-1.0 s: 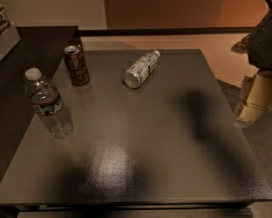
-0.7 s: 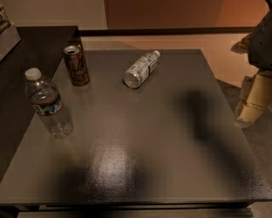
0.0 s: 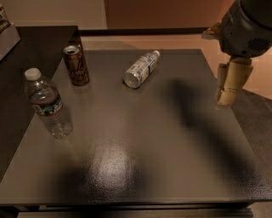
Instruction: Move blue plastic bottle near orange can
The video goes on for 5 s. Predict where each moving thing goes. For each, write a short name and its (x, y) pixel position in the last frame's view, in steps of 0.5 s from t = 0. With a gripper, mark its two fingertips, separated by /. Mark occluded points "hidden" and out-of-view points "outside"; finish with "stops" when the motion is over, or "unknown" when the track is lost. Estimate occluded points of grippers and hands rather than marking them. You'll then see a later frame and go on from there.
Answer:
robot gripper with tan fingers: (203, 36)/(221, 107) (172, 26)/(201, 87) (147, 24)/(185, 76) (130, 28)/(172, 73) (120, 39)/(165, 79) (116, 49)/(160, 86) (118, 58)/(155, 88) (122, 66)/(151, 88) (127, 74)/(147, 88) (126, 71)/(146, 86) (127, 78)/(148, 92)

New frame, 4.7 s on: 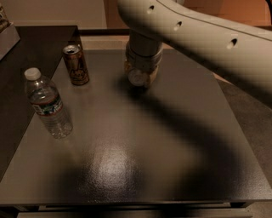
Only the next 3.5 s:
plastic bottle with blue and white label: (143, 67) (144, 76) (139, 83) (130, 87) (122, 86) (116, 86) (111, 87) (107, 88)
robot gripper with tan fingers: (128, 71)/(147, 86) (127, 81)/(149, 95) (122, 90)/(146, 101) (113, 96)/(139, 104) (105, 96)/(132, 102) (99, 97)/(127, 102) (94, 98)/(122, 103) (91, 99)/(119, 103)

